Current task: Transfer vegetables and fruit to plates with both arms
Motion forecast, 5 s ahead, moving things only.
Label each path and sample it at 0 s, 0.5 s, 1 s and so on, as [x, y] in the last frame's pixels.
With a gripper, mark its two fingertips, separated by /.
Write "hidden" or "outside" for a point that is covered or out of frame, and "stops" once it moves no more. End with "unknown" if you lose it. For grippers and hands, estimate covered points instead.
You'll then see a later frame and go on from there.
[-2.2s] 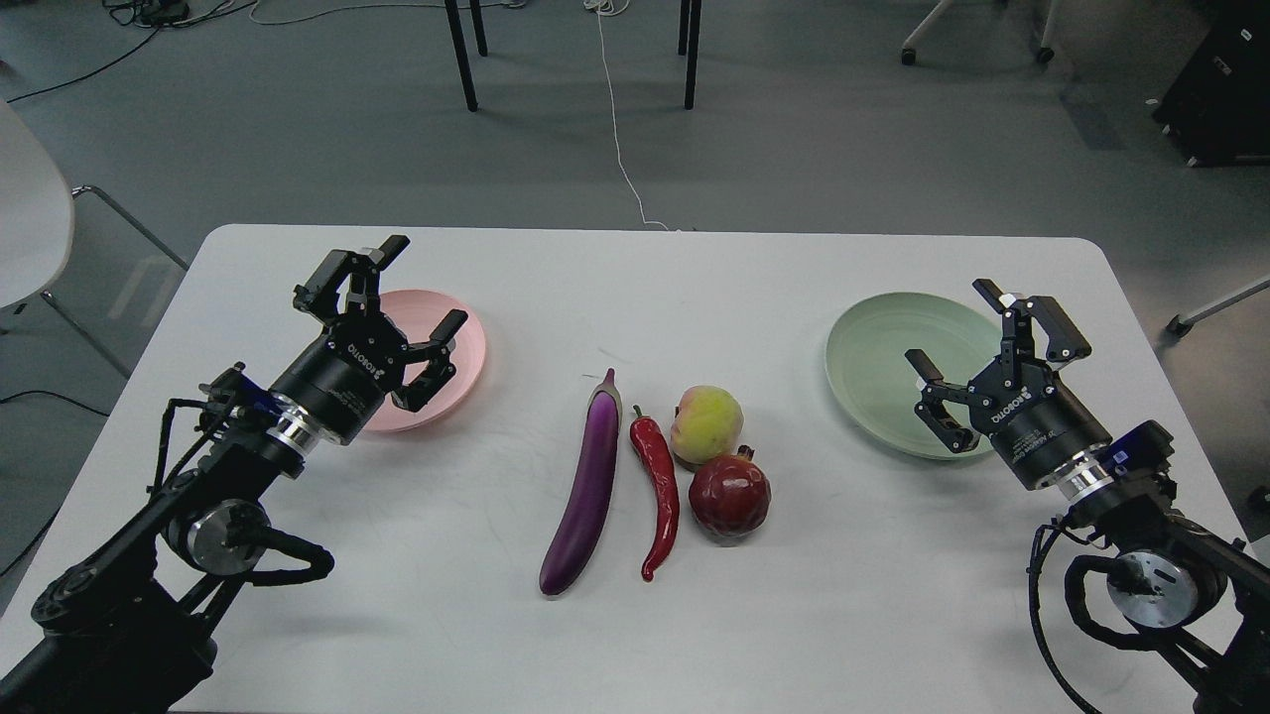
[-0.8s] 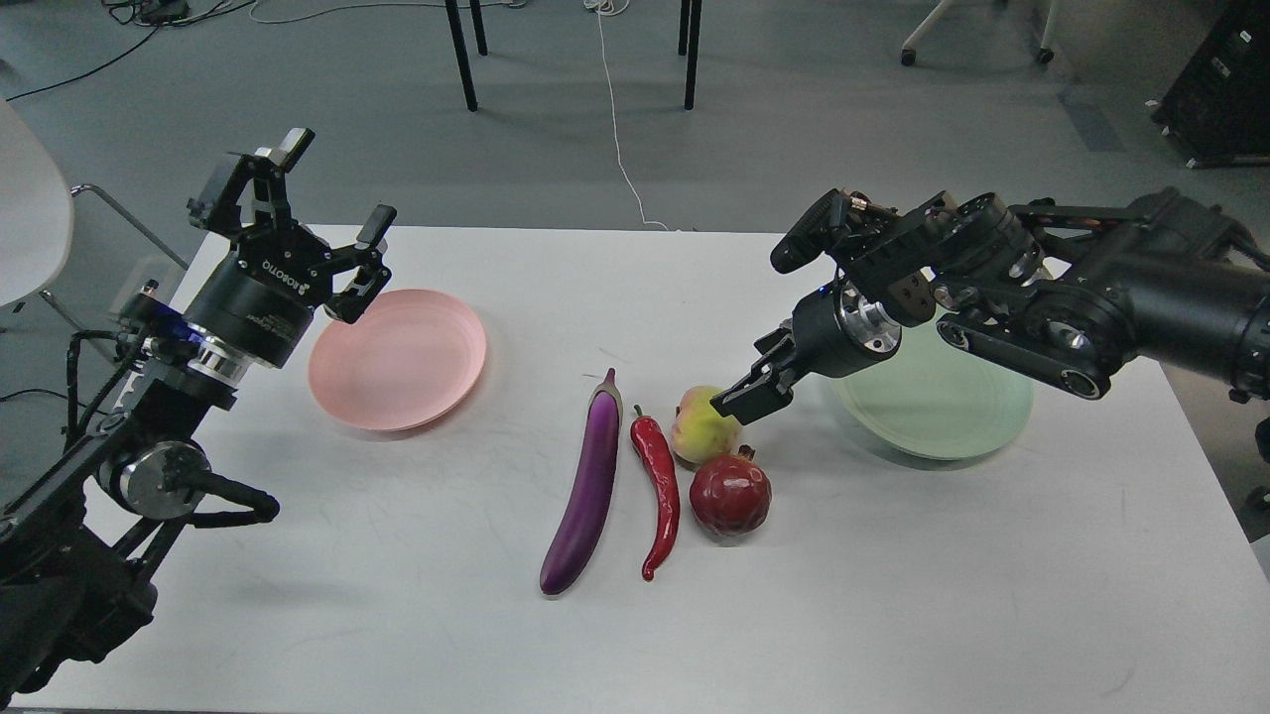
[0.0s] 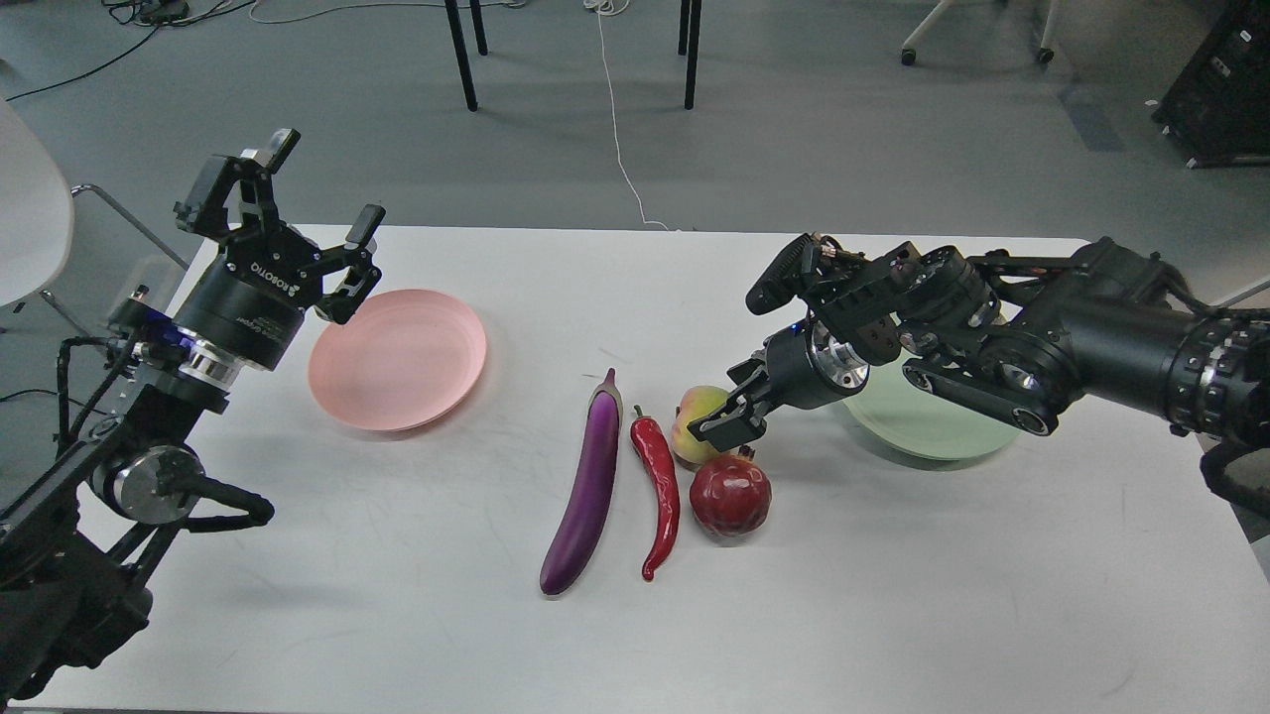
yellow-pink peach: [707, 424] [701, 426] [789, 346] [939, 299] [968, 347] [980, 364] [998, 367] hidden hidden hidden [1000, 365]
dark red pomegranate: [728, 494] [728, 494] [728, 494] [728, 494] [728, 494] [728, 494] [728, 494] [728, 494] [729, 481] [730, 467] [760, 391]
robot's right gripper: [692, 433]/[729, 384] [678, 438]/[704, 402] [732, 312]/[752, 291] [937, 309]/[964, 287] [927, 361]/[979, 320] [914, 311]/[968, 265] [776, 420]/[813, 361] [699, 496]/[728, 433] [698, 514]/[725, 452] [706, 508]/[721, 475] [747, 379]/[764, 350]

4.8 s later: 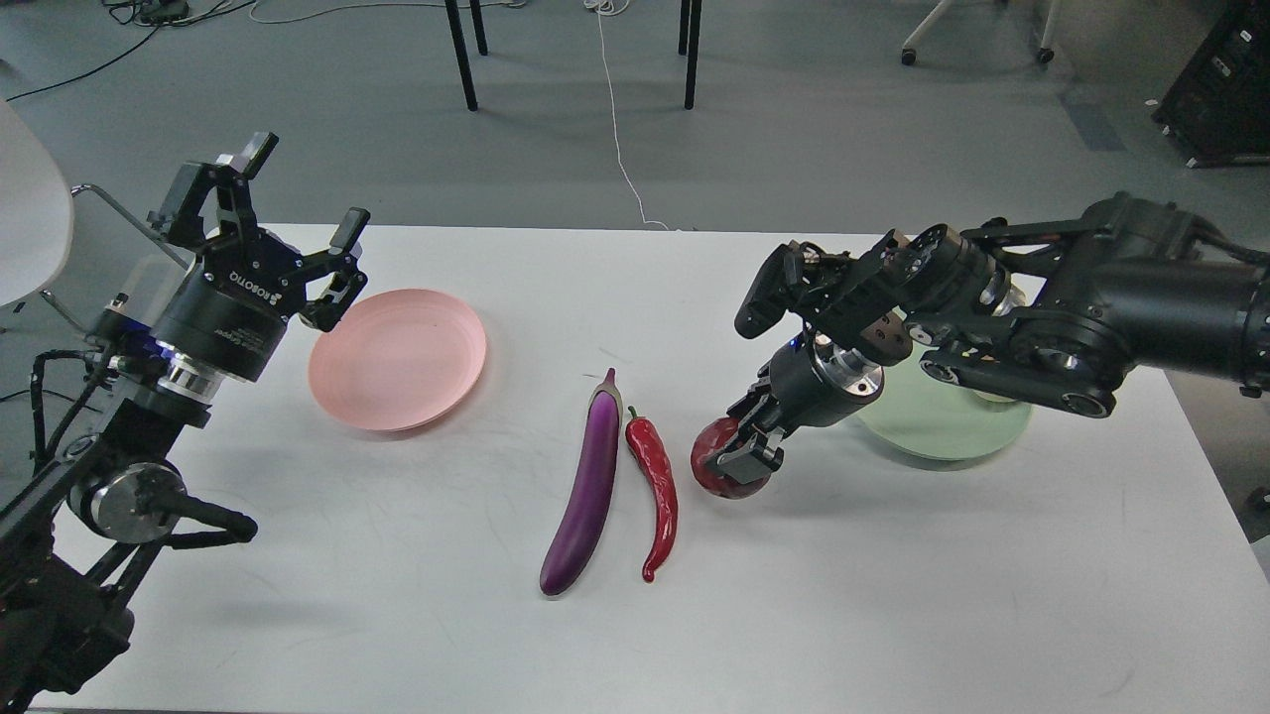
dark red pomegranate: [730, 458] [799, 389] [860, 388] [900, 395] [890, 393] [878, 378] [883, 388] [878, 378] [881, 386] [879, 380] [878, 371]
purple eggplant: [585, 490] [585, 490] [585, 490] [585, 490] [585, 490] [585, 490] [585, 490] [591, 483] [593, 482] [603, 485] [601, 465]
robot's left gripper: [278, 140]/[367, 211] [285, 139]/[373, 210] [287, 137]/[375, 209] [276, 134]/[355, 211] [495, 270]/[490, 298] [579, 448]/[524, 397] [584, 477]/[533, 420] [603, 489]/[554, 433] [601, 499]/[553, 443] [617, 505]/[577, 457] [601, 477]/[596, 471]
robot's right gripper: [712, 454]/[726, 424] [847, 326]/[872, 299] [873, 360]/[923, 314] [851, 231]/[907, 221] [1029, 93]/[968, 178] [1107, 148]/[1033, 224] [1107, 149]/[1032, 225] [1115, 143]/[1039, 219] [1126, 141]/[1049, 218] stops

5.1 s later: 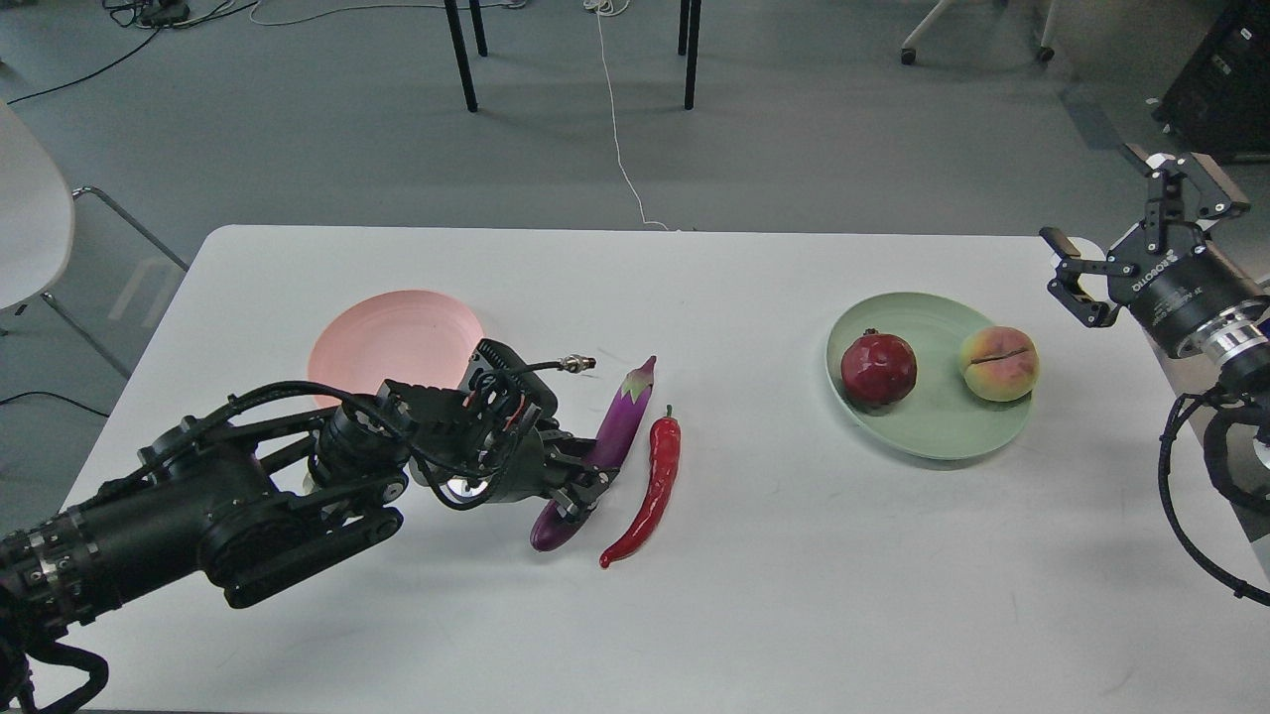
purple eggplant: [599, 458] [519, 374] [393, 337] [360, 351] [360, 362] stops
red chili pepper: [653, 492] [653, 492] [653, 492] [653, 492] [653, 492] [653, 492] [653, 492] [653, 492] [649, 488] [627, 460] [535, 366]
robot's left gripper: [600, 474]/[595, 469] [533, 364]/[525, 361] [385, 344]/[364, 339] [392, 358]/[329, 343] [504, 332]/[443, 300] [667, 422]/[610, 374] [685, 450]/[620, 413] [709, 475]/[642, 438] [695, 491]/[633, 456] [657, 468]/[651, 464] [525, 332]/[517, 329]
robot's right gripper: [1125, 147]/[1049, 224] [1124, 148]/[1048, 224] [1121, 152]/[1045, 228] [1116, 163]/[1042, 238] [1118, 164]/[1043, 239] [1126, 174]/[1053, 249] stops

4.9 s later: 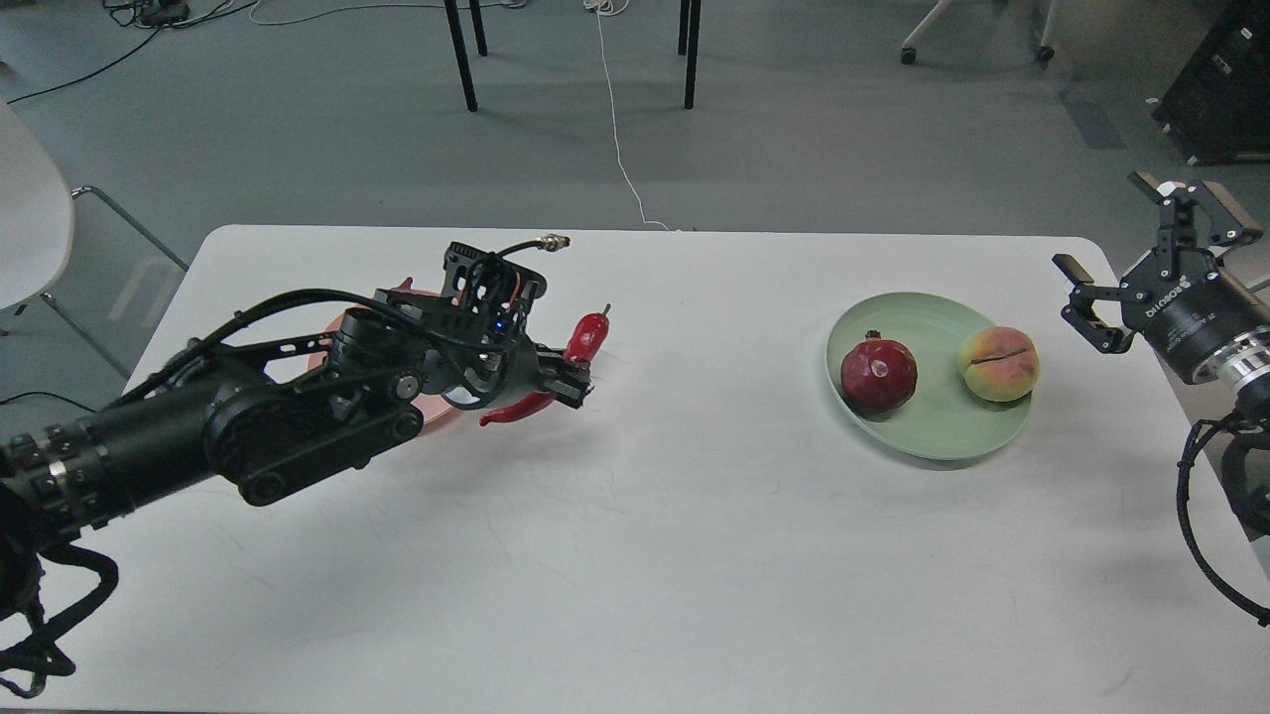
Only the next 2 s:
red chili pepper: [558, 373] [421, 333] [412, 363] stops
robot's left gripper: [563, 360]/[556, 356] [452, 332]/[420, 320] [462, 336]/[391, 310] [526, 146]/[502, 208] [420, 149]/[465, 228]
robot's right gripper: [1135, 176]/[1061, 251] [1130, 178]/[1056, 253] [1135, 180]/[1061, 254] [1124, 160]/[1049, 236] [1045, 153]/[982, 231]

